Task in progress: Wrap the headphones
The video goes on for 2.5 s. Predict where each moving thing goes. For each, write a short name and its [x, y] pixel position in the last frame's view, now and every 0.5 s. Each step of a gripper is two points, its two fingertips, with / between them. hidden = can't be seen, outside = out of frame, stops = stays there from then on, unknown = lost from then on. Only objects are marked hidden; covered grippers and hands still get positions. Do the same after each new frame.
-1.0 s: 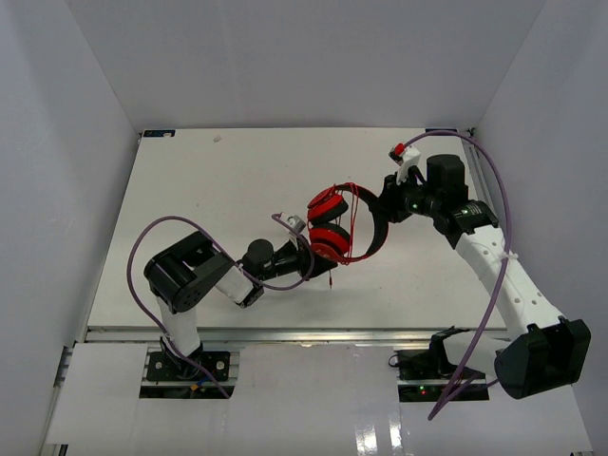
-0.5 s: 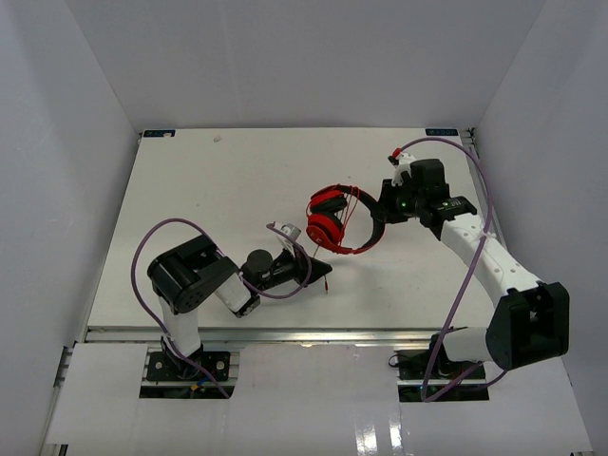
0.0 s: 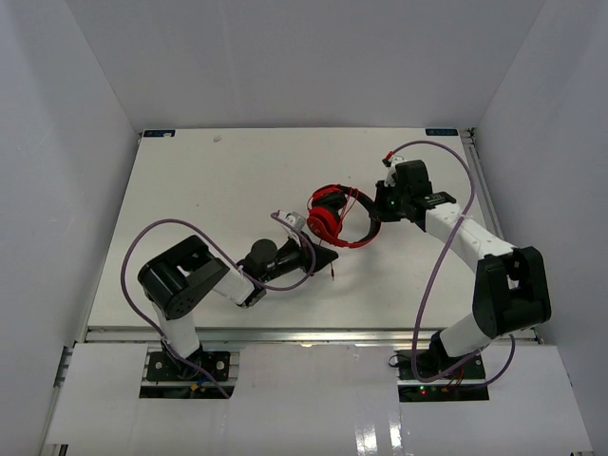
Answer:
robot's left gripper: [338, 255]/[338, 255] [340, 263]/[344, 265] [333, 267]/[338, 270] [321, 274]/[334, 283] [306, 261]/[321, 276] [280, 259]/[300, 274]
robot's right gripper: [372, 214]/[374, 214] [372, 211]/[374, 211] [369, 210]/[371, 210] [359, 203]/[377, 201] [374, 212]/[398, 204] [379, 221]/[402, 206]

